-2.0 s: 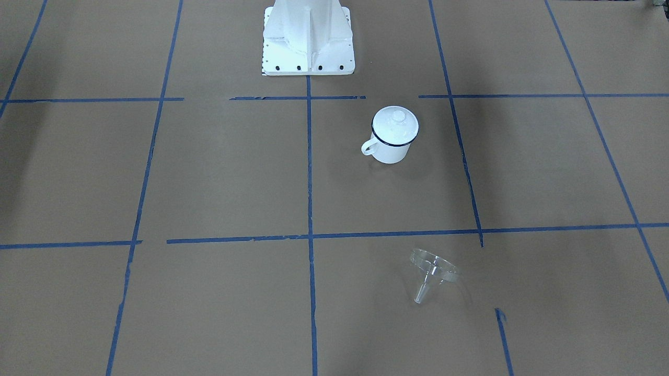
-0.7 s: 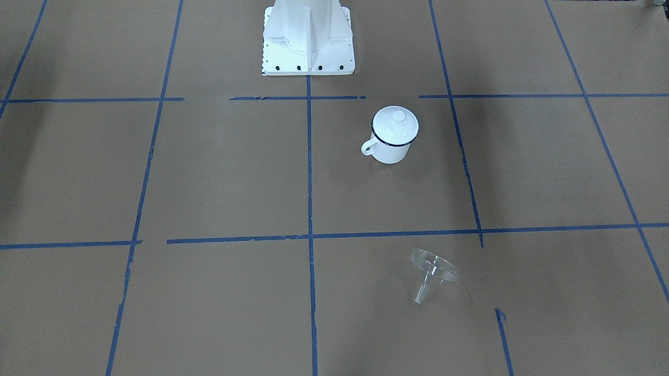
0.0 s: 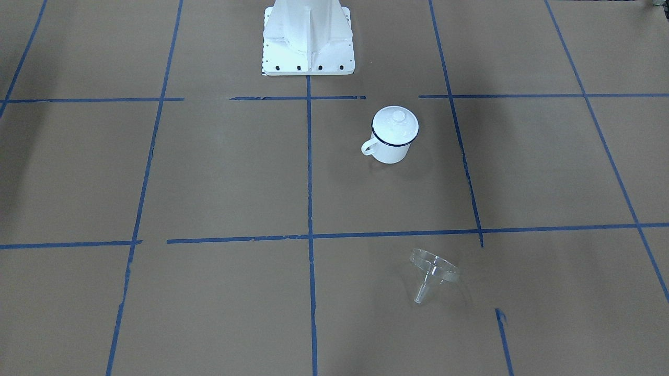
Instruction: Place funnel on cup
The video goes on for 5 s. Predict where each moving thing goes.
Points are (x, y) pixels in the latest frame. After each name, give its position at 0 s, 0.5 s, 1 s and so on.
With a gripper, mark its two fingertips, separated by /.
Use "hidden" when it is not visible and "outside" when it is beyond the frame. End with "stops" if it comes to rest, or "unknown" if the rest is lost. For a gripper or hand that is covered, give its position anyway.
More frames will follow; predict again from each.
white round lid: (395, 124) (395, 124) (395, 124) (395, 124) (395, 124) (395, 124) (395, 124) (395, 124) (396, 123) (405, 117) (413, 111)
robot's left gripper: outside outside/(639, 128) (576, 109)/(545, 118) (488, 113)/(459, 129) (436, 117)/(408, 136) (417, 113)/(390, 131) (412, 111)/(386, 128) (407, 110)/(384, 126) (402, 113)/(387, 123) (404, 108)/(394, 115) (422, 95)/(411, 101)

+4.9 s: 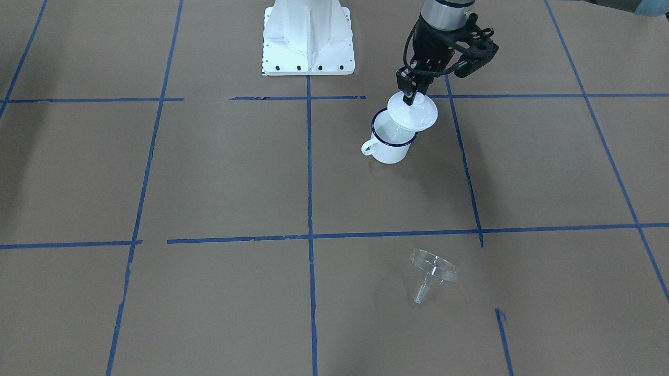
white round lid: (412, 111) (425, 111) (438, 112) (444, 115) (439, 120) (434, 124) stops
robot's left gripper: (418, 97)/(408, 104) (453, 89)/(442, 95) (459, 97)/(449, 103) (441, 109)/(432, 115) (437, 112)/(427, 118) (454, 103)/(429, 117) (477, 107)/(453, 121) (471, 149)/(450, 166) (449, 198)/(439, 215) (448, 233)/(441, 252) (453, 252)/(450, 272)

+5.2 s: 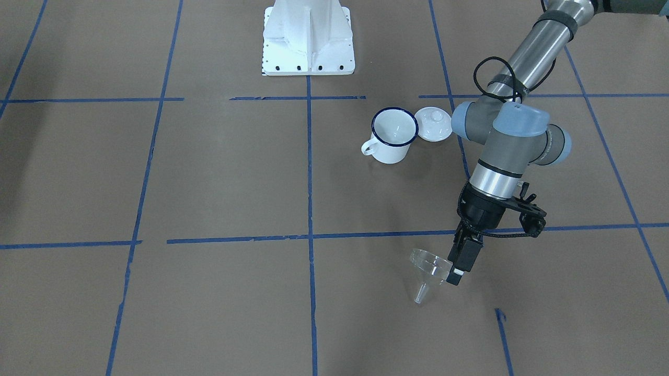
clear plastic funnel: (432, 272) (432, 272) (432, 272) (435, 275) (436, 270) (435, 256) (432, 191) (420, 143) (404, 112) stops
robot's left gripper: (452, 262)/(451, 282) (448, 270)/(448, 287) (443, 274)/(444, 287) (441, 277)/(441, 285) (443, 282)/(443, 283) (437, 266)/(437, 267) (427, 208)/(427, 210) (425, 159)/(425, 160) (401, 132)/(401, 133) (393, 124)/(393, 126) (395, 132)/(395, 133)

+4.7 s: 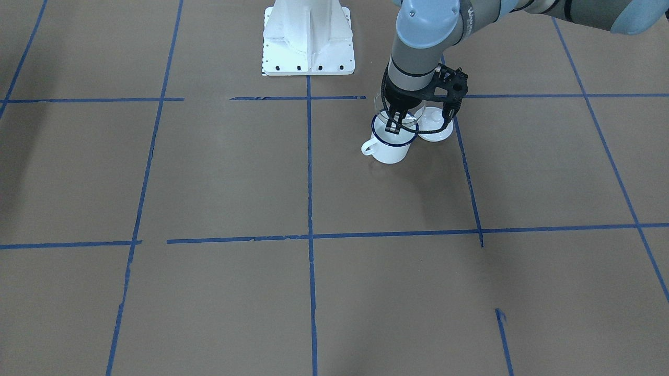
clear plastic funnel: (399, 109) (399, 117) (399, 121) stops
robot's left gripper: (393, 126)/(393, 127) (395, 134)/(395, 136) (393, 138)/(393, 139) (391, 139)/(390, 140) (391, 140)/(390, 141) (394, 132)/(387, 148) (441, 133)/(418, 161) (557, 156)/(523, 175) outside/(639, 160) outside outside

